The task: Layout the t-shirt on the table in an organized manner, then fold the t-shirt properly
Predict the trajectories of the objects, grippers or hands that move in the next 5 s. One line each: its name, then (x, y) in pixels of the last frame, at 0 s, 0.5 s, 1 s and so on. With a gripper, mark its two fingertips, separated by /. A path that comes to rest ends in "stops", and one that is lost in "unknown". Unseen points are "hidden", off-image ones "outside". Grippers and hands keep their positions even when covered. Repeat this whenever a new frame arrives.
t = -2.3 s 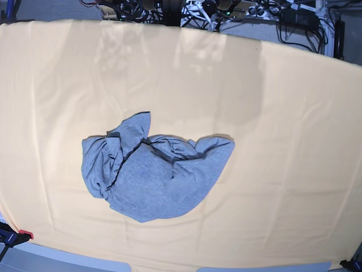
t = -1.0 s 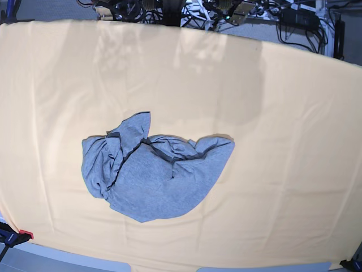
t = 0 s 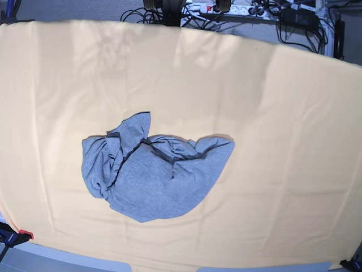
grey t-shirt: (152, 172) (152, 172) (152, 172) (152, 172) (152, 172) (152, 172) (152, 172) (152, 170) (139, 150) (125, 136) (123, 135)
robot's left gripper: outside outside (256, 46)/(256, 45) (264, 95)/(264, 95) (254, 112)/(254, 112) (256, 137)/(242, 127) (255, 138)/(241, 127) (257, 135)/(243, 124) (254, 134)/(240, 122) (253, 135)/(239, 123) (230, 131)/(219, 117)
robot's right gripper: outside outside (67, 39)/(66, 39) (81, 107)/(80, 107) (114, 134)/(98, 143) (117, 147)/(103, 155) (121, 142)/(109, 149) (107, 132)/(105, 134) (67, 70)/(65, 70) (18, 61)/(16, 62) (18, 68)/(16, 68)

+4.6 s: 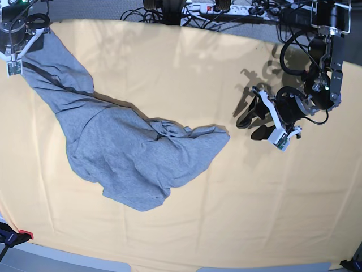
grey t-shirt: (122, 133) (123, 135) (123, 135) (124, 135) (133, 137) (149, 135) (148, 139) stops
robot's left gripper: (252, 134)/(238, 122) (217, 129)/(206, 113) (166, 141)/(155, 127) (159, 138)/(158, 136) (202, 157)/(201, 155) (236, 123)/(236, 121) (234, 140)/(234, 139) (229, 176)/(217, 156) (233, 154)/(228, 135) (236, 103)/(231, 88) (233, 112)/(233, 112)
robot's right gripper: (15, 62)/(13, 62) (24, 68)/(22, 69) (25, 69)/(23, 70) (27, 72)/(25, 73) (32, 79)/(30, 80) (44, 73)/(42, 74) (45, 110)/(43, 111) (42, 121)/(27, 125) (58, 116)/(41, 126) (60, 113)/(43, 123) (59, 120)/(43, 130)

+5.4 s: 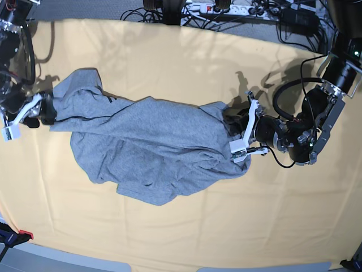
grey t-shirt: (149, 141) (149, 142) (149, 142) (149, 142) (148, 143) (148, 143) (145, 146) (148, 143) (147, 137) (141, 129) (141, 129)
robot's left gripper: (227, 116)/(227, 116) (227, 116)/(227, 116) (230, 139)/(230, 138) (234, 115)/(228, 97) (221, 107)/(221, 106) (240, 131)/(240, 131) (265, 160)/(265, 159) (274, 170)/(274, 170) (287, 132)/(287, 131) (297, 130)/(297, 130) (248, 109)/(245, 84)
robot's right gripper: (54, 126)/(41, 129) (69, 127)/(55, 133) (58, 143)/(56, 144) (52, 130)/(51, 131) (52, 131)/(51, 132) (50, 130)/(49, 131) (31, 136)/(30, 138) (35, 131)/(33, 132) (10, 121)/(9, 123) (8, 96)/(6, 97) (20, 88)/(18, 90)

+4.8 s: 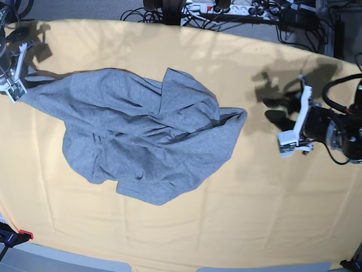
grey t-shirt: (141, 129) (141, 129) (141, 129) (141, 129) (140, 128) (141, 118) (144, 105) (146, 94) stops
robot's left gripper: (267, 114)/(265, 98) (207, 98)/(206, 73) (178, 99)/(173, 78) (176, 85)/(174, 77) (202, 96)/(202, 95) (238, 95)/(238, 95) (251, 56)/(251, 55) (266, 15)/(266, 15) (269, 35)/(273, 7) (283, 134)/(276, 105) (259, 146)/(247, 136)
robot's right gripper: (15, 92)/(13, 94) (24, 85)/(22, 86) (20, 85)/(18, 86) (20, 85)/(18, 86) (21, 88)/(19, 89) (30, 74)/(28, 75) (39, 40)/(37, 42) (38, 11)/(37, 13) (44, 3)/(27, 21) (19, 69)/outside (26, 74)/(4, 88)

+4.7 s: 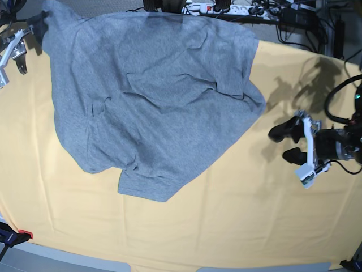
grey t-shirt: (148, 94) (148, 94) (148, 94) (154, 99) (157, 99) (157, 99) (156, 103) (152, 114) (147, 127) stops
robot's left gripper: (283, 154)/(270, 134) (249, 149)/(236, 141) (222, 125)/(220, 123) (231, 176)/(230, 176) (226, 166)/(225, 165) (225, 153)/(224, 153) (227, 156)/(227, 155) (233, 199)/(233, 199) (225, 215)/(224, 214) (254, 236)/(236, 222) (253, 210)/(242, 197)
robot's right gripper: (26, 73)/(5, 86) (26, 75)/(4, 88) (26, 79)/(4, 92) (61, 124)/(40, 139) (85, 164)/(70, 170) (92, 168)/(80, 167) (94, 173)/(93, 173) (69, 192)/(67, 192) (52, 205)/(50, 205) (46, 205)/(32, 207) (26, 196)/(16, 198)

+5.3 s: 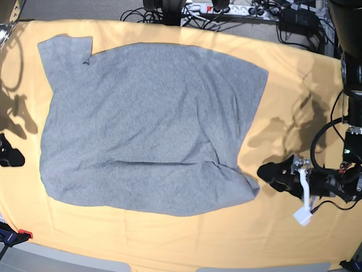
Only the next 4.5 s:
grey t-shirt: (147, 126) (147, 126) (147, 126) (147, 126) (147, 127) (148, 128) (153, 129) (158, 129) (164, 128) (166, 128)
robot's left gripper: (270, 184)/(259, 173) (291, 179)/(281, 170) (301, 123)/(288, 110) (275, 84)/(262, 77) (226, 69)/(215, 58) (234, 65)/(233, 64) (245, 74)/(244, 74) (286, 86)/(285, 86) (293, 89)/(292, 88) (293, 89)/(292, 88)
robot's right gripper: (22, 168)/(14, 170) (34, 132)/(23, 140) (11, 117)/outside (6, 111)/outside (6, 111)/outside (45, 96)/(35, 102) (50, 89)/(33, 92) (61, 84)/(46, 87) (86, 88)/(72, 93) (93, 87)/(78, 92)

